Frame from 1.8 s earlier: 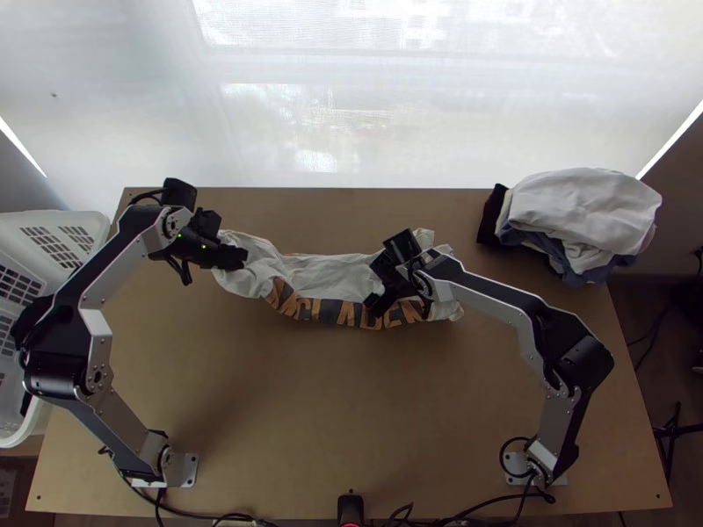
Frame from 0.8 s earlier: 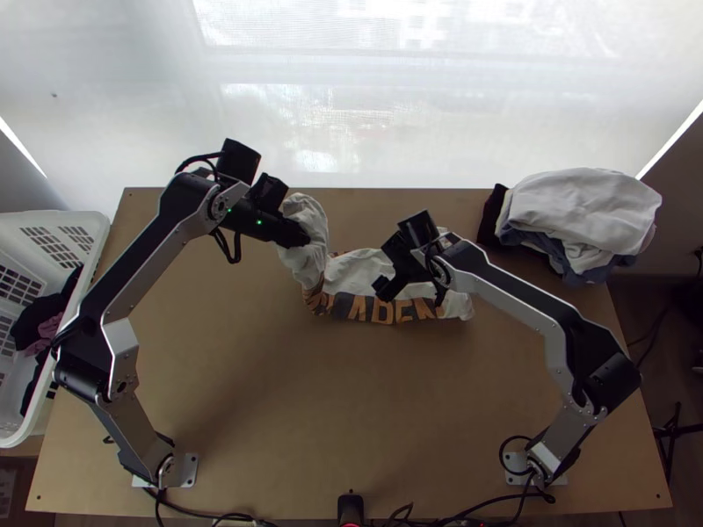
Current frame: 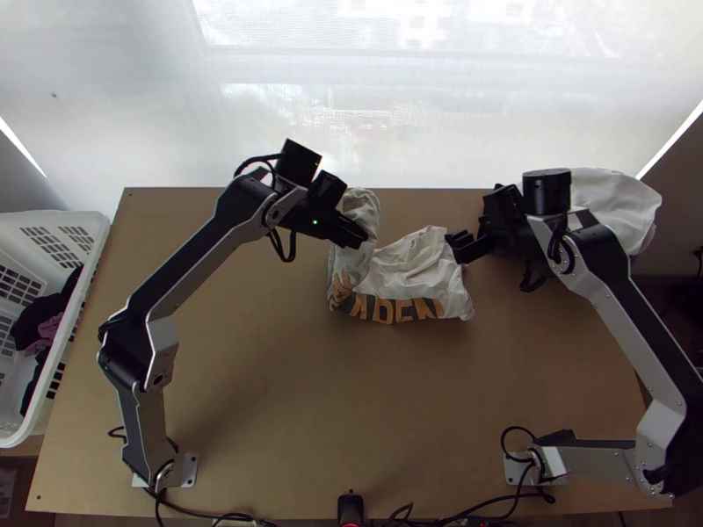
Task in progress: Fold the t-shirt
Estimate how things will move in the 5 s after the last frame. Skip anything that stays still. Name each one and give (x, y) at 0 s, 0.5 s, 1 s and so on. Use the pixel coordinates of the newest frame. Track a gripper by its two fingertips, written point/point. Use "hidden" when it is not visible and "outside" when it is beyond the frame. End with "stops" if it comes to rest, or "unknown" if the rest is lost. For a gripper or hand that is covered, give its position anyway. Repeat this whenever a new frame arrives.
white t-shirt with orange lettering: (393, 270) (401, 272) (406, 275) (407, 276) (407, 276) (408, 277) (409, 279) (410, 279) stops
robot's left gripper: (363, 237)/(366, 239) (401, 249)/(403, 251) (419, 264)/(421, 266) (424, 268)/(429, 271) (369, 235)/(394, 251) (325, 267)/(349, 281) (349, 273)/(372, 289) (350, 281)/(373, 296) stops
robot's right gripper: (441, 236)/(478, 217) (466, 240)/(505, 225) (470, 251)/(509, 237) (469, 260)/(507, 246) (445, 273)/(480, 254) (384, 277)/(411, 254) (418, 317)/(447, 297) (421, 294)/(451, 265) (399, 329)/(415, 292) (391, 330)/(402, 294) (390, 312)/(401, 279)

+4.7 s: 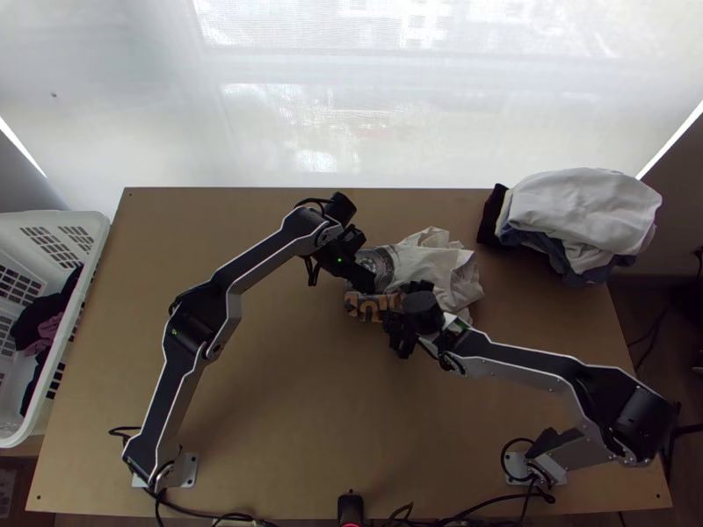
white t-shirt with orange lettering: (415, 277) (414, 274) (421, 272) (450, 237) (555, 174) (690, 154) (647, 170) (609, 184) (600, 191) (594, 195) (591, 199)
robot's left gripper: (347, 283)/(370, 297) (347, 285)/(370, 300) (325, 260)/(351, 273) (247, 239)/(276, 245) (209, 275)/(240, 276) (199, 307)/(230, 308) (189, 317)/(219, 316) (185, 319)/(215, 318) (186, 322)/(216, 320) (188, 326)/(217, 325) (188, 337)/(217, 336)
robot's right gripper: (391, 321)/(402, 286) (393, 303)/(397, 290) (398, 288)/(400, 283) (431, 226)/(435, 221) (552, 142)/(561, 139) outside (659, 143)/(667, 142) (573, 174)/(580, 172) (543, 205)/(569, 199) (565, 165)/(616, 160) (549, 160)/(591, 159)

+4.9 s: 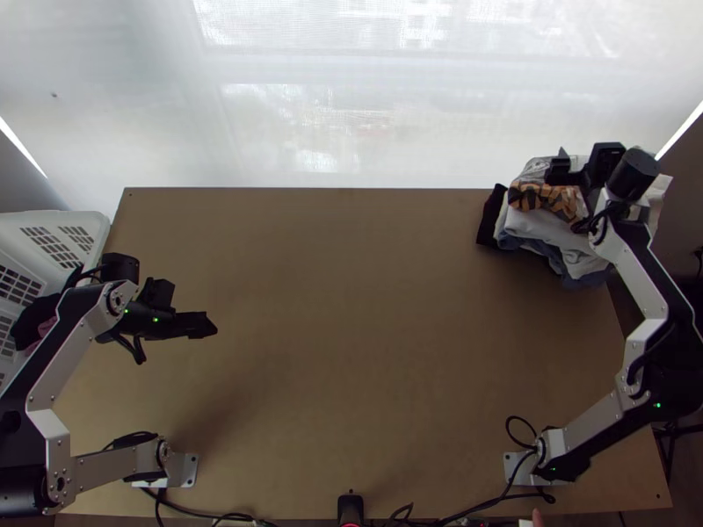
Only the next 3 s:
robot's left gripper: (188, 334)/(217, 332) (189, 346)/(219, 345) (187, 333)/(219, 332) (159, 285)/(197, 284) (142, 294)/(184, 295) (155, 324)/(194, 325) (139, 332)/(180, 330)
robot's right gripper: (556, 146)/(602, 144) (539, 205)/(576, 206) (559, 184)/(600, 187) (542, 143)/(593, 139) (495, 239)/(545, 229) (501, 300)/(549, 296) (532, 321)/(572, 334)

